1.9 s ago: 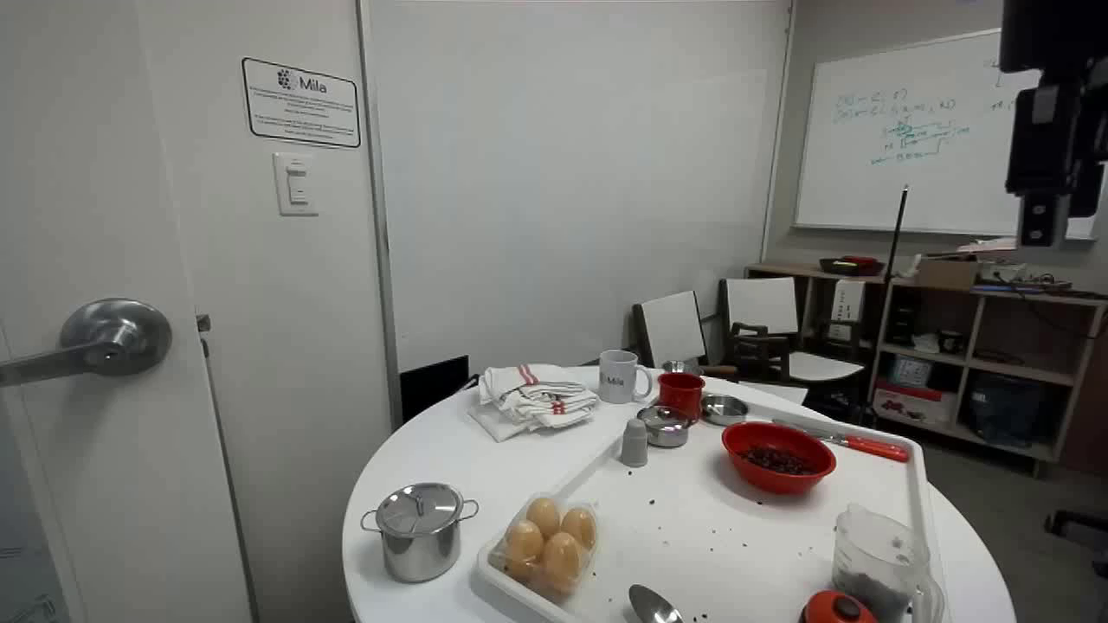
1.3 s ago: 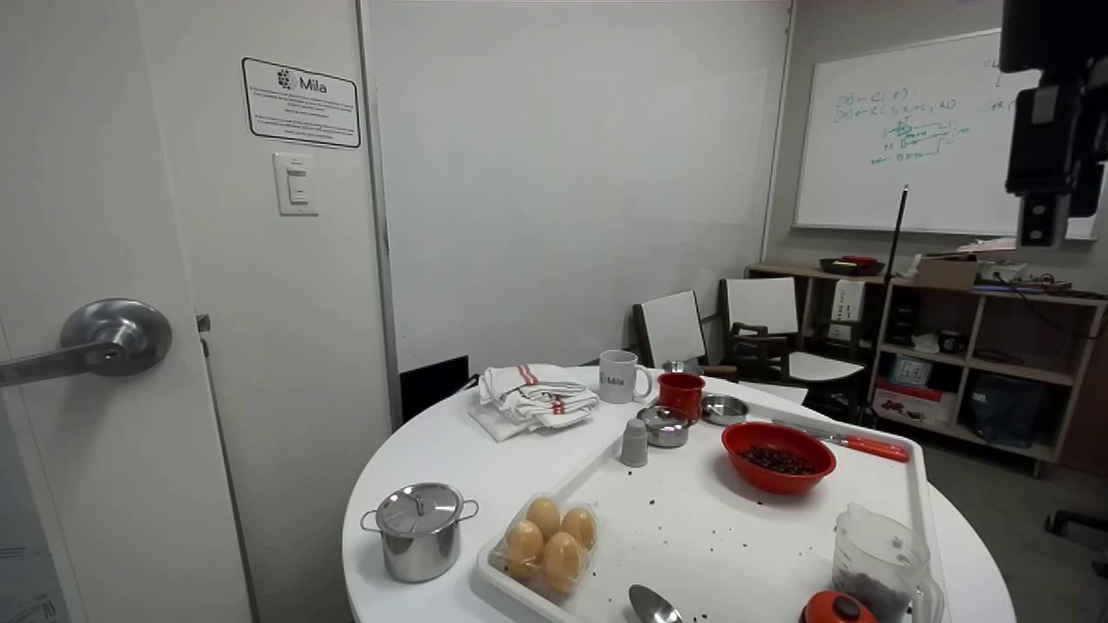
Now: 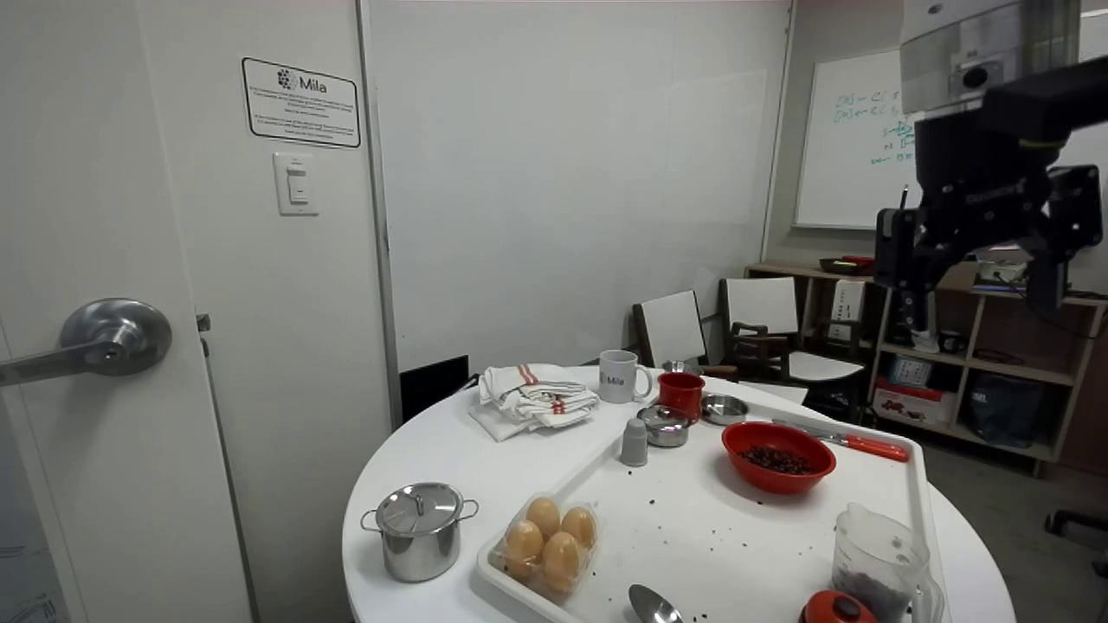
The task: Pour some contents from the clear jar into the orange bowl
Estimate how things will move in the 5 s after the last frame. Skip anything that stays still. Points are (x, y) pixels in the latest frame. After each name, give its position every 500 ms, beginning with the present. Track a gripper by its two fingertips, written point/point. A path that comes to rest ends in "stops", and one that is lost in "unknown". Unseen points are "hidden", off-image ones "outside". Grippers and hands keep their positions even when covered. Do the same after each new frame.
gripper: (1039, 309)/(928, 334) (1043, 414)/(934, 445) (1041, 443)/(942, 480) (1020, 489)/(921, 525) (991, 510)/(898, 544) (986, 517)/(897, 551) (996, 512)/(906, 547) (1012, 467)/(921, 507) (1014, 471)/(924, 512) (1014, 471)/(924, 512) (991, 475)/(896, 508)

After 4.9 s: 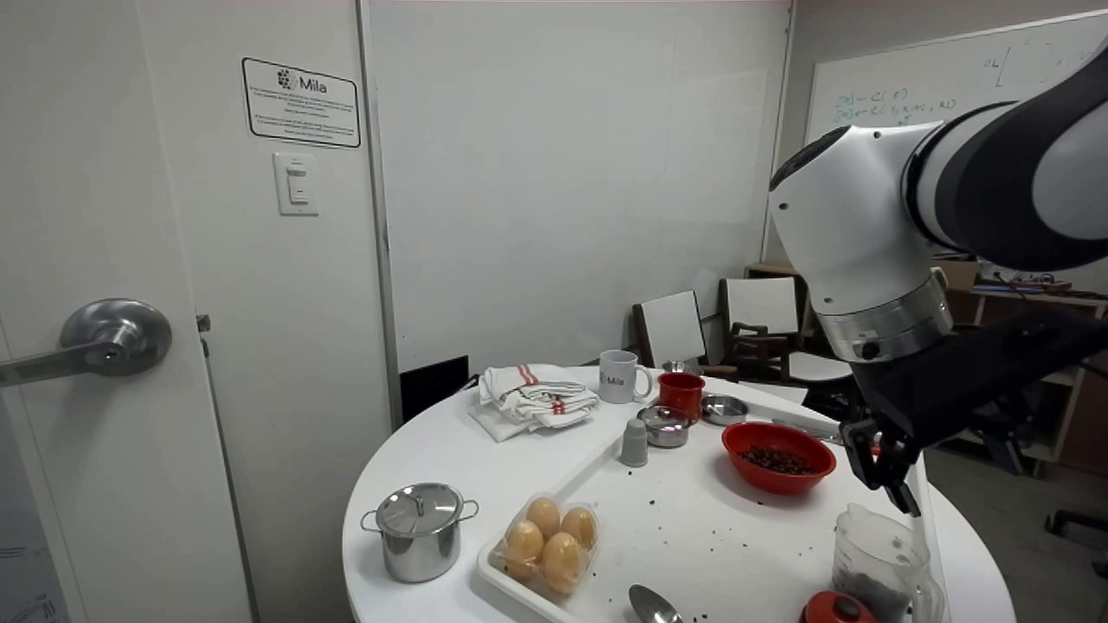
clear plastic jar with handle: (883, 568) (883, 568) (884, 568) (888, 568) (892, 569) (893, 569) (895, 568) (838, 527) (786, 477) (774, 469) (753, 424)
gripper: (1008, 472)/(916, 510) (948, 505)/(847, 520) (981, 553)/(882, 573) (970, 606)/(925, 617) (979, 601)/(914, 619) (967, 604)/(920, 617) (951, 607)/(927, 615) (886, 561)/(862, 568) (833, 511)/(810, 516) (821, 506)/(798, 511) (765, 434)/(744, 434)

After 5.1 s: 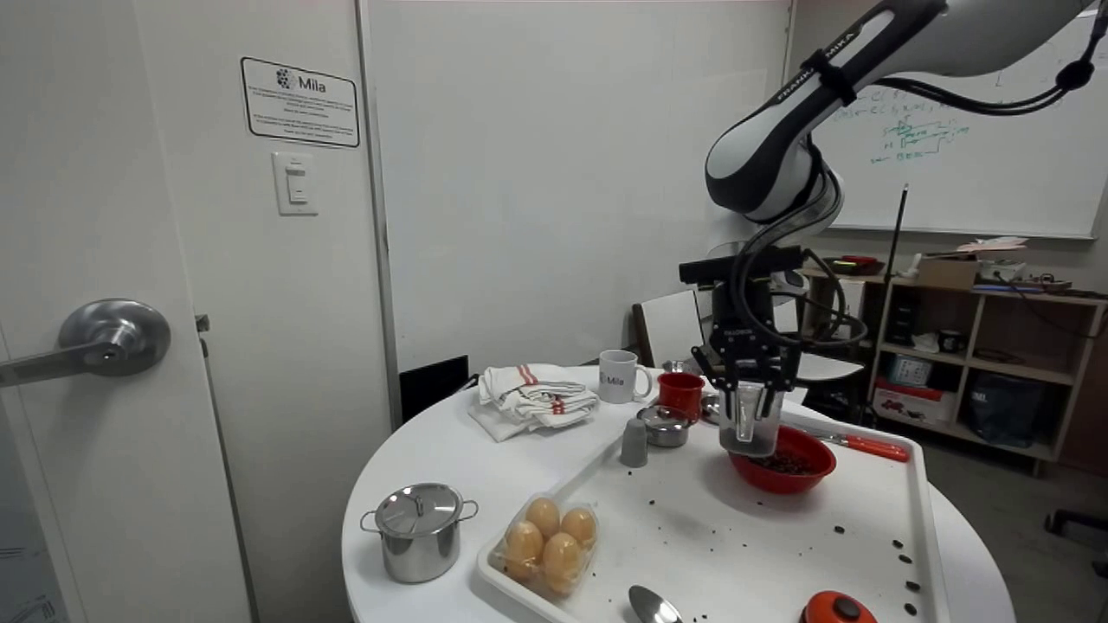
clear plastic jar with handle: (750, 417) (779, 404) (788, 411) (752, 404) (752, 387) (787, 375) (800, 363) (801, 349) (801, 336) (792, 318) (798, 312)
gripper: (763, 428)/(741, 427) (796, 407)/(775, 407) (816, 412)/(794, 412) (747, 406)/(729, 403) (745, 370)/(729, 367) (797, 343)/(777, 341) (829, 327)/(806, 327) (843, 314)/(820, 315) (812, 289)/(791, 295) (792, 272)/(773, 278) (795, 265)/(777, 272)

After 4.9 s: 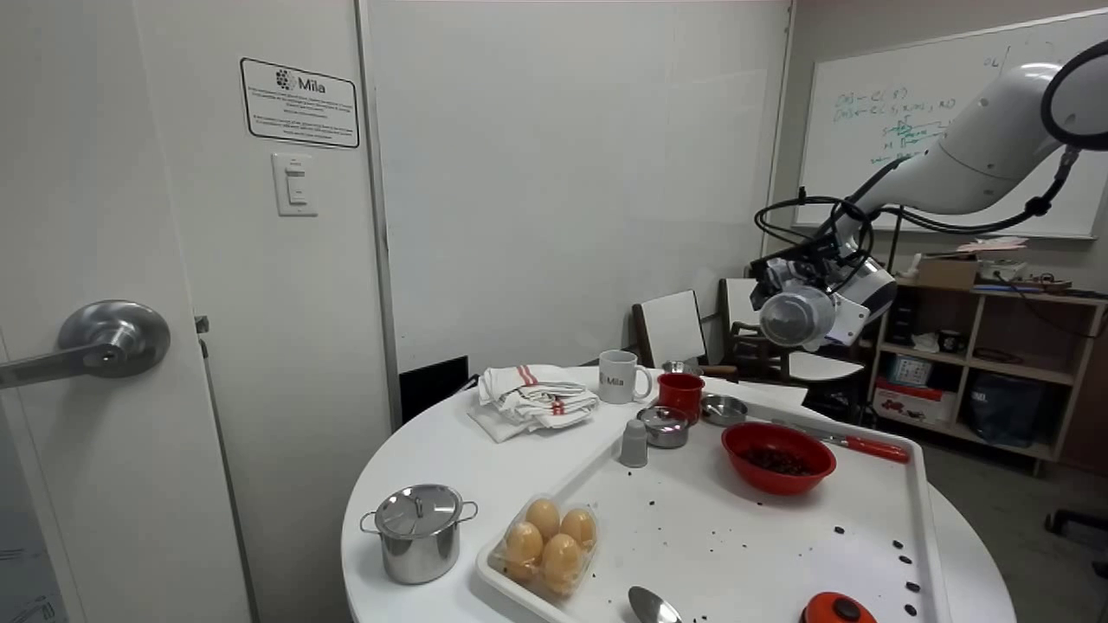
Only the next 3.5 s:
clear plastic jar with handle: (796, 313) (808, 305) (800, 321) (796, 343) (787, 346) (759, 408) (731, 444) (705, 453)
gripper: (794, 267)/(776, 273) (803, 255)/(785, 263) (794, 265)/(776, 273) (784, 300)/(767, 309) (781, 304)/(762, 313) (757, 375)/(737, 380) (718, 486)/(699, 482) (692, 489)/(671, 477)

